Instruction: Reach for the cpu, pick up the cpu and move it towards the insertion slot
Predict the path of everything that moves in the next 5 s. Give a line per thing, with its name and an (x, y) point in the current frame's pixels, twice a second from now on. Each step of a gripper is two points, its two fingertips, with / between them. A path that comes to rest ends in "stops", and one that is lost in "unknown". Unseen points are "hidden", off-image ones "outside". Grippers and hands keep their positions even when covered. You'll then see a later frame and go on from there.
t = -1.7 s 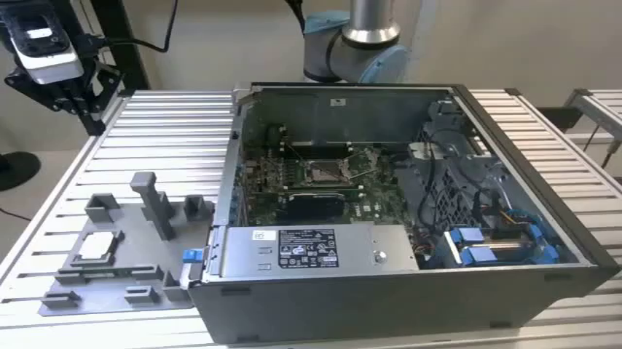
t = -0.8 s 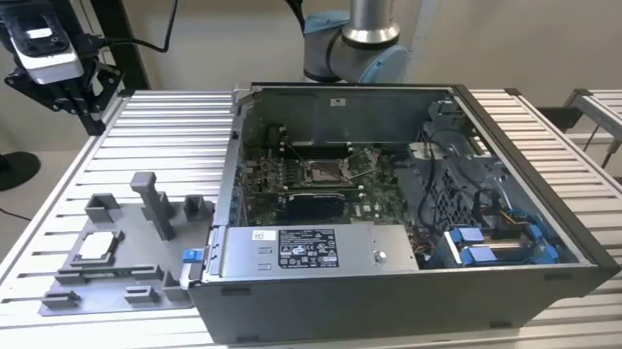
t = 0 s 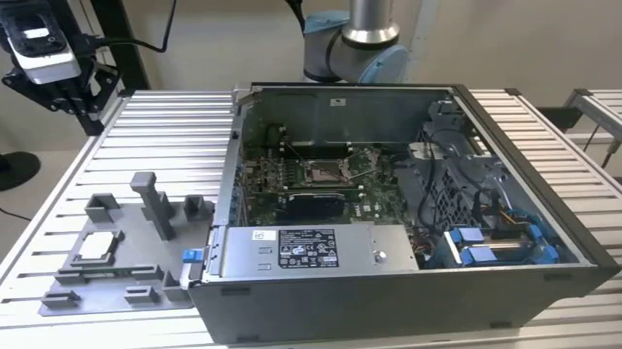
gripper: (94, 129)/(94, 129) (78, 130)/(78, 130) (66, 139)/(66, 139) (57, 148)/(57, 148) (56, 149)/(56, 149) (56, 149)/(56, 149) (56, 149)/(56, 149) (87, 141)/(13, 142) stops

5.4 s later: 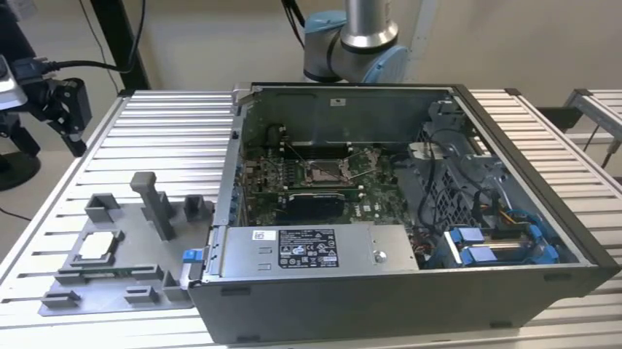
gripper: (88, 144)/(15, 145) (89, 147)/(16, 148) (89, 147)/(16, 148) (90, 148)/(17, 149) (91, 151)/(19, 152) (93, 155)/(22, 156) (95, 158)/(24, 159) (96, 160)/(26, 162) stops

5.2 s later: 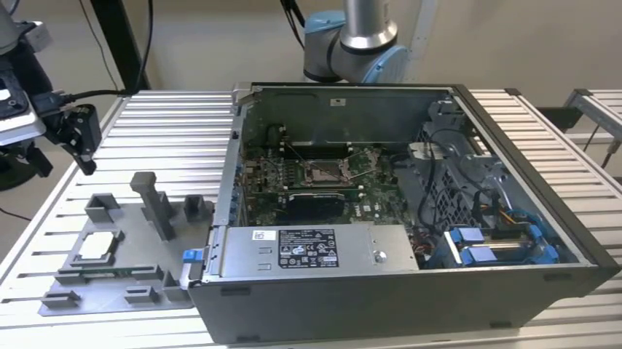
gripper: (97, 163)/(28, 164) (98, 165)/(29, 167) (99, 167)/(31, 169) (100, 170)/(33, 172) (102, 173)/(35, 174) (103, 176)/(37, 177) (105, 179)/(39, 180) (106, 182)/(41, 183) (107, 184)/(42, 186) stops

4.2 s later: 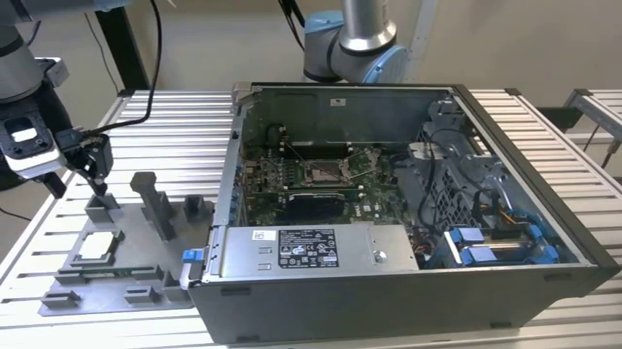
gripper: (107, 185)/(43, 187) (108, 186)/(44, 188) (108, 186)/(44, 188) (108, 188)/(44, 189) (109, 190)/(45, 192) (110, 194)/(47, 196) (111, 199)/(49, 201) (111, 205)/(49, 207) (111, 210)/(50, 212) (111, 216)/(50, 218) (111, 222)/(49, 224)

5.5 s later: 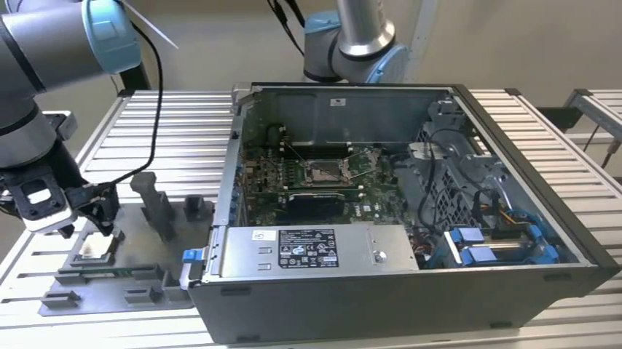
gripper: (112, 225)/(51, 228) (114, 228)/(54, 231) (115, 231)/(55, 234) (116, 234)/(57, 236) (117, 236)/(58, 238) stops

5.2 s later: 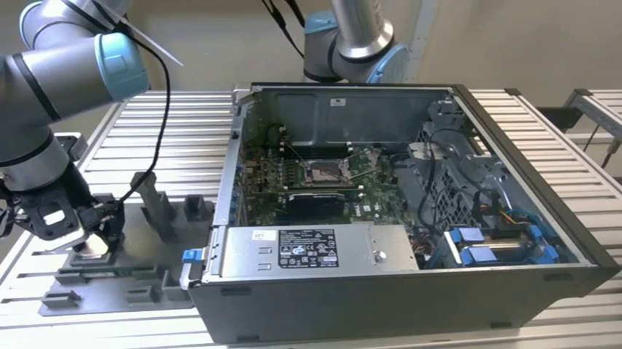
square silver CPU: (96, 245) (96, 245) (94, 242) (91, 238) (87, 234) (84, 230) (82, 227) (79, 223) (75, 220) (72, 216) (69, 212)
gripper: (93, 244)/(93, 244) (93, 244)/(93, 244) (92, 243)/(92, 243) (88, 237)/(88, 237) (86, 234)/(86, 234) (84, 232)/(84, 232) (82, 229)/(82, 229) (80, 225)/(80, 225) (77, 222)/(77, 222) (75, 219)/(75, 219) (73, 216)/(73, 216)

